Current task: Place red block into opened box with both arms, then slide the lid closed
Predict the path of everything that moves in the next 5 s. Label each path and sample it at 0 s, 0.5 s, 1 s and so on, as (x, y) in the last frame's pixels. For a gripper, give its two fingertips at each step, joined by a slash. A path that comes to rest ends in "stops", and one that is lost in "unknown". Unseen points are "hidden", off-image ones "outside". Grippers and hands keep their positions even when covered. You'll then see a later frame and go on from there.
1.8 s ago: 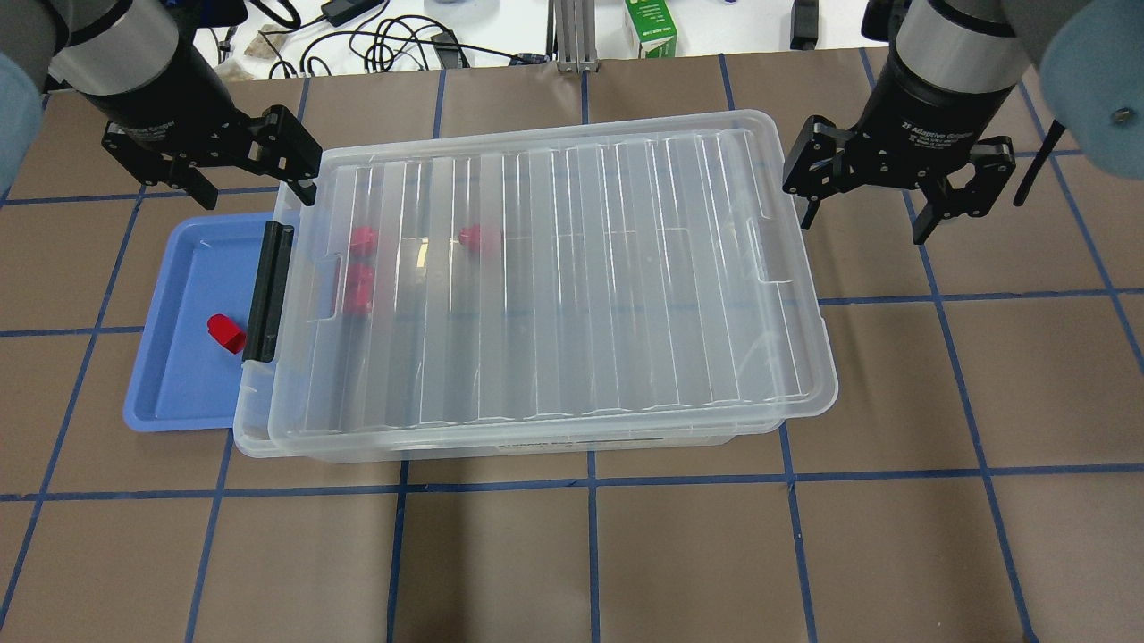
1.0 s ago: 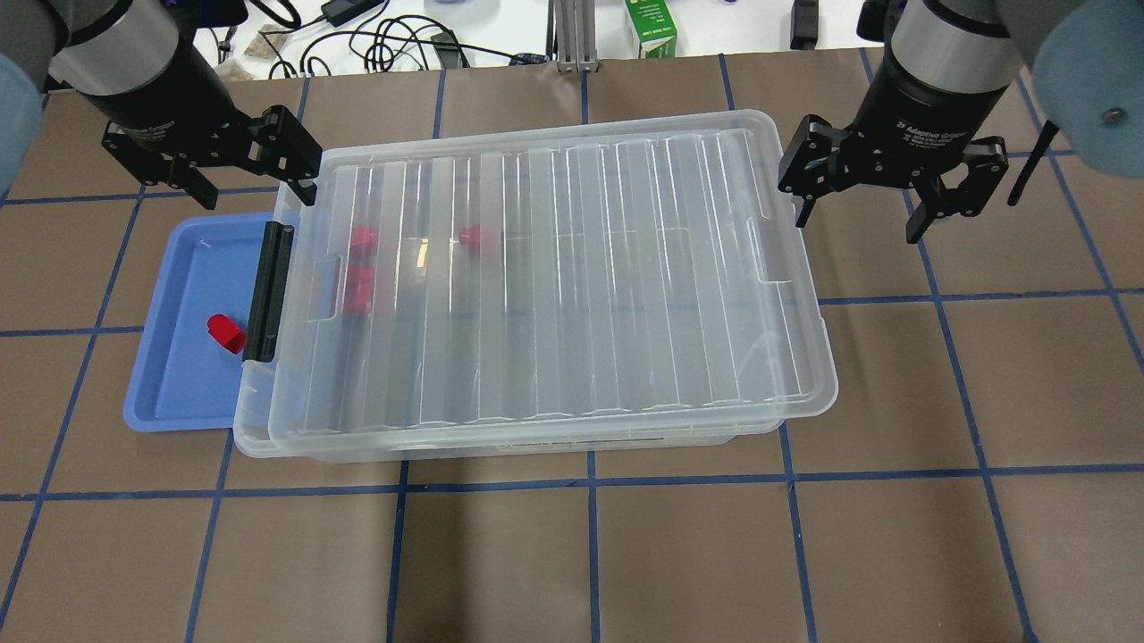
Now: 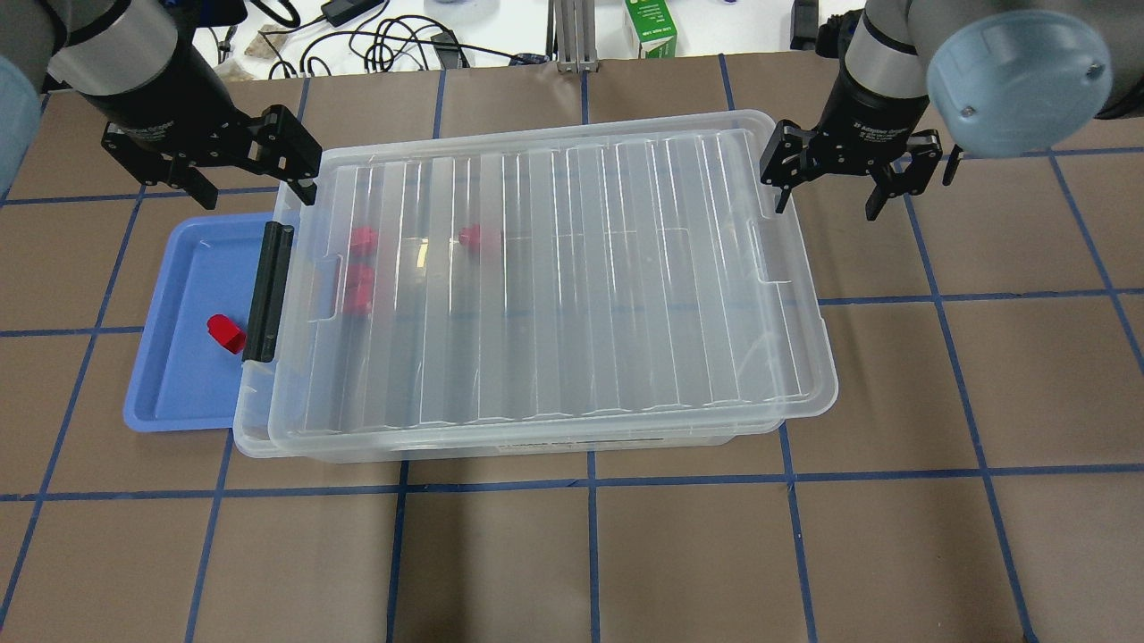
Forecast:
clear plastic lid: (545, 279) (545, 279) (547, 279) (570, 277) (593, 275) (620, 274) (646, 272) (671, 270) (687, 270) (697, 270) (697, 270)
robot's left gripper: (219, 201)/(310, 196) (220, 202)/(311, 197) (221, 202)/(311, 197) (221, 202)/(311, 197) (221, 201)/(311, 196) (221, 201)/(311, 196) (169, 190)/(261, 181) (70, 240)/(152, 212) (101, 299)/(166, 261) (142, 327)/(195, 282) (182, 346)/(230, 301)
robot's right gripper: (782, 206)/(866, 213) (783, 222)/(862, 230) (778, 229)/(854, 237) (787, 222)/(862, 229) (822, 216)/(898, 224) (840, 214)/(917, 221) (874, 211)/(951, 218) (899, 211)/(978, 216) (913, 211)/(993, 215) (924, 211)/(1004, 217) (923, 206)/(1004, 212)

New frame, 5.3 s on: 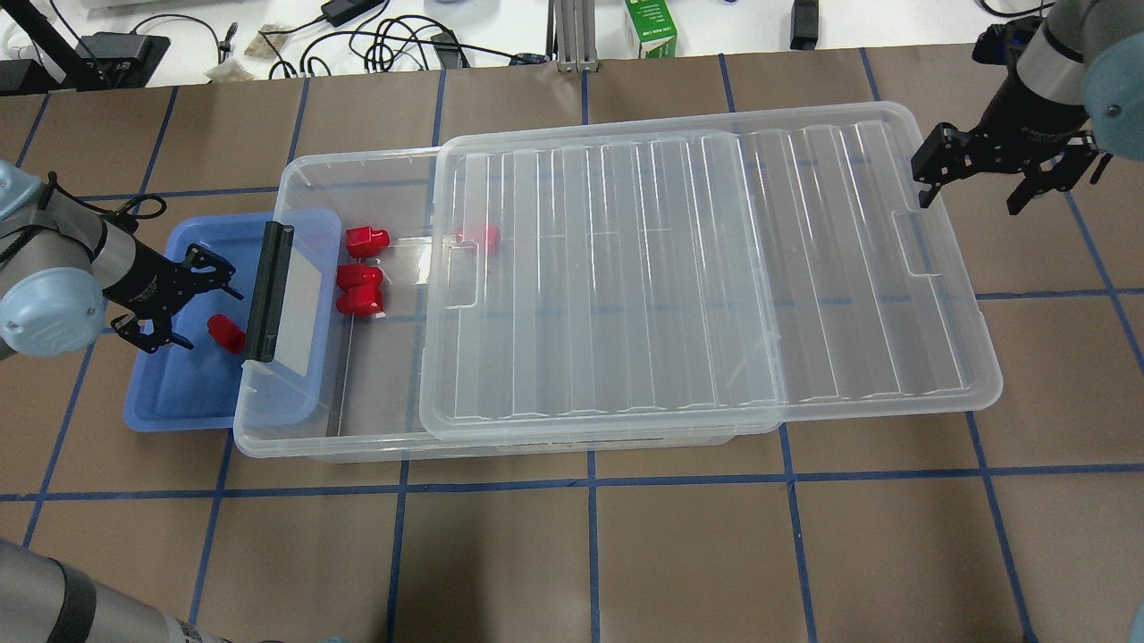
red block: (225, 332) (225, 332) (223, 328) (165, 277) (155, 241) (256, 258) (341, 275) (355, 302) (360, 329) stops
robot's left gripper: (194, 343)/(238, 298) (207, 342)/(244, 304) (220, 336)/(238, 318) (151, 285)/(173, 269) (144, 220)/(172, 208) (286, 230)/(312, 225) (336, 271)/(361, 267) (347, 295)/(373, 291) (334, 294)/(382, 286) (304, 268)/(376, 256) (243, 203)/(330, 191)
robot's right gripper: (926, 201)/(1008, 207) (945, 190)/(1036, 198) (960, 198)/(1064, 207) (892, 212)/(998, 221) (916, 215)/(1021, 218) (981, 213)/(1086, 217) (965, 221)/(1071, 229) (877, 231)/(982, 242) (846, 249)/(951, 262) (843, 247)/(949, 259) (902, 224)/(1006, 233)

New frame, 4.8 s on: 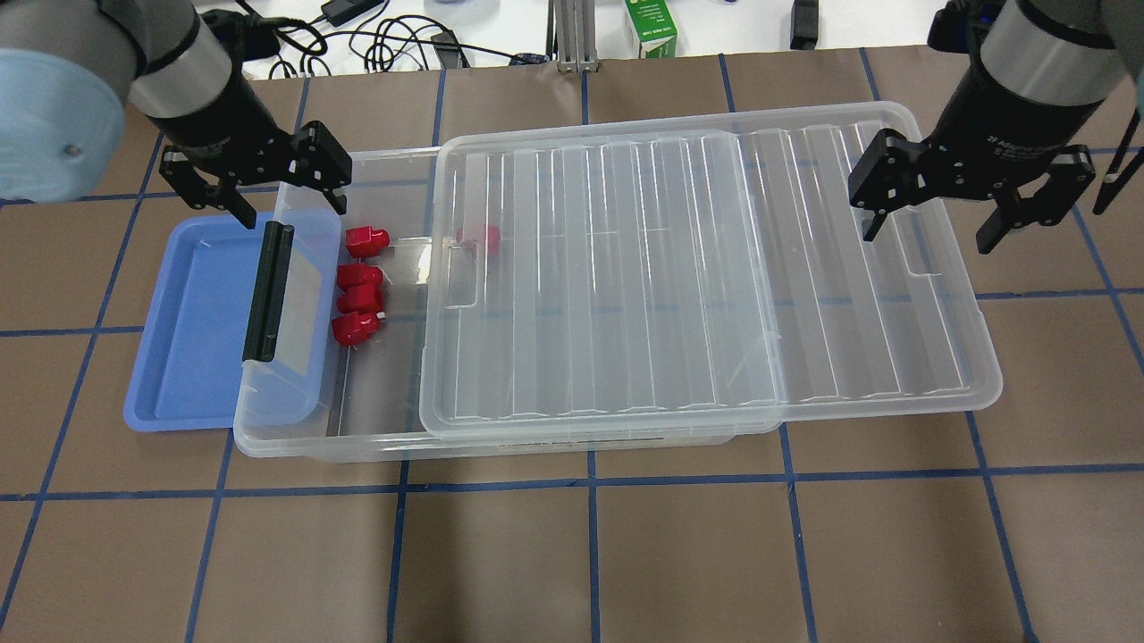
clear plastic lid: (697, 270) (697, 270) (697, 270) (697, 270) (685, 271) (655, 273) (614, 275) (568, 277) (547, 279) stops
robot's left gripper: (259, 223)/(342, 209) (243, 186)/(335, 180) (248, 187)/(340, 182) (246, 187)/(339, 182) (243, 183)/(336, 177) (239, 181)/(332, 174) (228, 180)/(319, 170) stops
robot's right gripper: (871, 234)/(976, 245) (975, 206)/(1073, 210) (1021, 211)/(1110, 206) (989, 235)/(1069, 233) (955, 242)/(1032, 240) (924, 241)/(1000, 241) (857, 240)/(933, 244) (812, 243)/(889, 249) (819, 216)/(899, 220) (846, 191)/(939, 196) (810, 216)/(912, 223)

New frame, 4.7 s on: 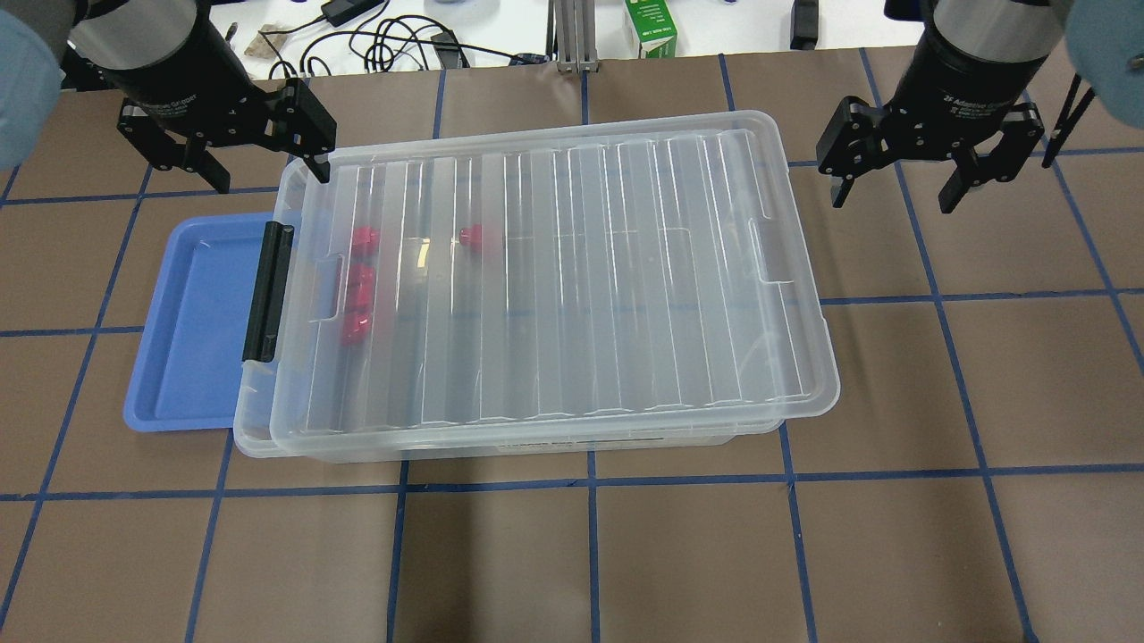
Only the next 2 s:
robot's right gripper: (837, 201)/(936, 207) (803, 224)/(906, 230) stops

